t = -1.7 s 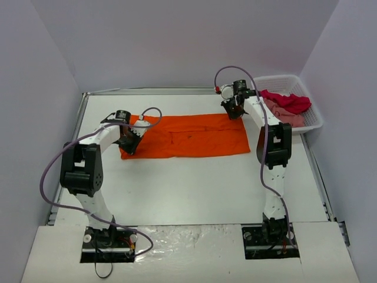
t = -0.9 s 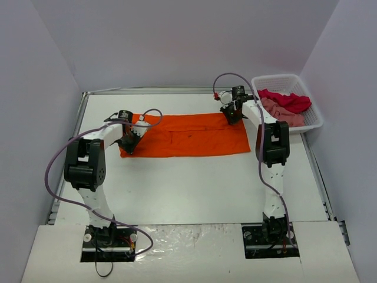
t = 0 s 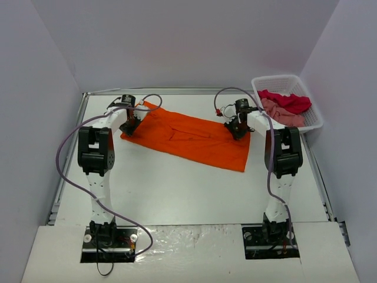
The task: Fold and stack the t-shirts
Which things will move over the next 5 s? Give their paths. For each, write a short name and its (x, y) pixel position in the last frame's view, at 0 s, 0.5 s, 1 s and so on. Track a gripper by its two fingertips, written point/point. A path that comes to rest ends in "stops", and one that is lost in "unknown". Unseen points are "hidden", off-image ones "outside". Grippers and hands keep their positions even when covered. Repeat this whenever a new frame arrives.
robot's left gripper: (128, 136)/(128, 136) (132, 122)/(132, 122) (134, 125)/(134, 125) (134, 123)/(134, 123) (139, 119)/(139, 119) (146, 118)/(146, 118) (146, 118)/(146, 118) (144, 118)/(148, 122) (130, 97)/(138, 101) (113, 135)/(120, 139) (94, 148)/(107, 153)
robot's right gripper: (234, 139)/(234, 139) (229, 148)/(229, 148) (227, 149)/(227, 149) (231, 149)/(231, 149) (234, 149)/(234, 149) (231, 152)/(231, 152) (219, 158)/(219, 158) (237, 152)/(239, 150) (237, 132)/(237, 132) (235, 157)/(235, 157) (233, 167)/(233, 167)

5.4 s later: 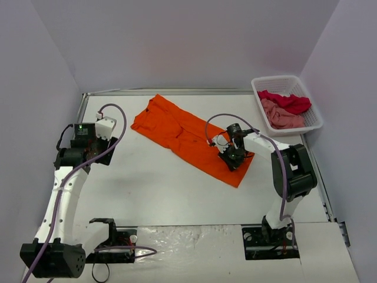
orange t-shirt: (194, 141) (193, 141) (186, 142) (181, 145) (177, 149) (175, 152) (177, 154) (177, 154) (177, 154) (177, 155) (181, 157)
robot's left gripper: (92, 153)/(106, 157) (90, 155)/(104, 159) (89, 155)/(104, 159) (89, 155)/(104, 159) (87, 155)/(101, 159) (88, 155)/(102, 158) (97, 148)/(105, 151) (133, 121)/(133, 121) (155, 116)/(155, 116) (160, 122)/(160, 122) (167, 123)/(167, 123)
robot's right gripper: (230, 170)/(230, 170) (227, 172)/(227, 172) (213, 177)/(213, 177) (202, 184)/(202, 184) (182, 193)/(182, 193) (180, 194)/(180, 194) (194, 147)/(194, 147) (226, 136)/(226, 136) (241, 140)/(241, 140) (242, 142)/(242, 142) (241, 144)/(241, 144)

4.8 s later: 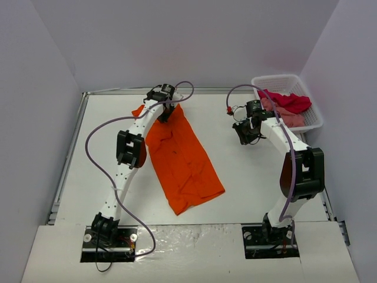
orange t-shirt: (178, 155) (187, 161) (189, 161) (189, 160) (189, 160) (189, 160) (190, 159) (195, 149) (199, 143) stops
robot's left gripper: (162, 122)/(162, 122) (175, 125)/(175, 125) (178, 123)/(178, 123) (168, 113)/(168, 113) (124, 111)/(124, 111) (102, 126)/(102, 126) (104, 133)/(104, 133) (106, 133)/(106, 133) (107, 133)/(107, 133) (113, 129)/(113, 129) (135, 141)/(139, 144)
robot's right gripper: (242, 144)/(242, 144) (241, 145)/(241, 145) (240, 147)/(240, 147) (234, 130)/(234, 130) (204, 121)/(204, 121) (184, 126)/(184, 126) (187, 130)/(187, 130) (197, 122)/(197, 122) (200, 116)/(200, 116) (203, 112)/(203, 112) (220, 108)/(221, 108)

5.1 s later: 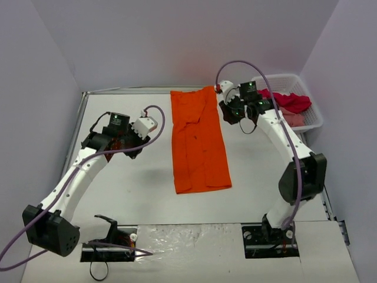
robot's left gripper: (135, 148)/(140, 153) (145, 171)/(148, 180) (167, 178)/(168, 186) (171, 185)/(172, 192) (176, 187)/(176, 195) (177, 190)/(177, 198) (179, 188)/(179, 194) (178, 191)/(178, 191) (179, 191)/(179, 191) (178, 185)/(178, 185) (176, 186)/(176, 186)
robot's right gripper: (225, 119)/(226, 118) (231, 158)/(237, 151) (228, 168)/(234, 159) (235, 166)/(241, 159) (238, 164)/(244, 157) (239, 163)/(245, 156) (239, 162)/(245, 156) (240, 162)/(246, 155) (246, 171)/(251, 158) (239, 181)/(242, 168) (229, 186)/(231, 174)

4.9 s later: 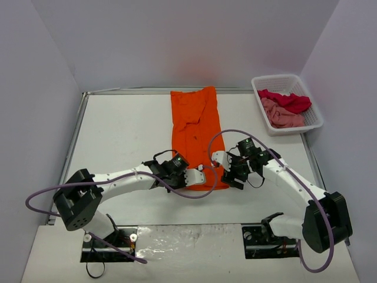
orange t-shirt: (199, 141) (197, 141) (196, 141) (196, 141) (196, 140) (196, 140) (196, 140) (196, 139) (195, 139) (195, 136) (194, 134)
robot's left gripper: (176, 185)/(176, 185) (173, 189)/(173, 189) (171, 184)/(171, 184) (172, 177)/(172, 177) (170, 176)/(170, 176) (170, 176)/(170, 176) (171, 175)/(171, 175) (169, 174)/(169, 174) (168, 173)/(168, 173) stops
robot's right gripper: (230, 185)/(232, 172) (228, 187)/(230, 174) (221, 184)/(224, 172) (220, 185)/(221, 174) (221, 192)/(221, 183) (219, 190)/(219, 182) (219, 188)/(219, 180) (215, 191)/(215, 184) (213, 186)/(212, 183) (213, 183)/(213, 183) (215, 180)/(215, 180)

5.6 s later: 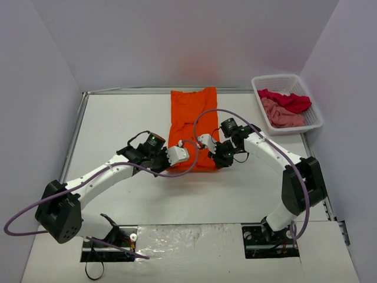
orange t-shirt: (194, 131) (194, 129) (194, 127) (194, 126) (195, 124) (195, 123) stops
robot's left gripper: (164, 170)/(164, 170) (166, 158)/(166, 158) (167, 150)/(167, 150) (168, 142)/(168, 142) (170, 136)/(170, 136) (171, 128)/(171, 128) (172, 126)/(172, 126) (172, 122)/(172, 122) (173, 125)/(173, 125) (173, 124)/(173, 124) (171, 118)/(174, 122)
robot's right gripper: (217, 168)/(217, 168) (216, 156)/(216, 156) (214, 145)/(214, 145) (217, 135)/(217, 135) (216, 129)/(216, 129) (217, 122)/(217, 122) (218, 120)/(218, 120) (216, 120)/(216, 120) (215, 118)/(215, 118) (214, 120)/(216, 117) (213, 119)/(217, 114)

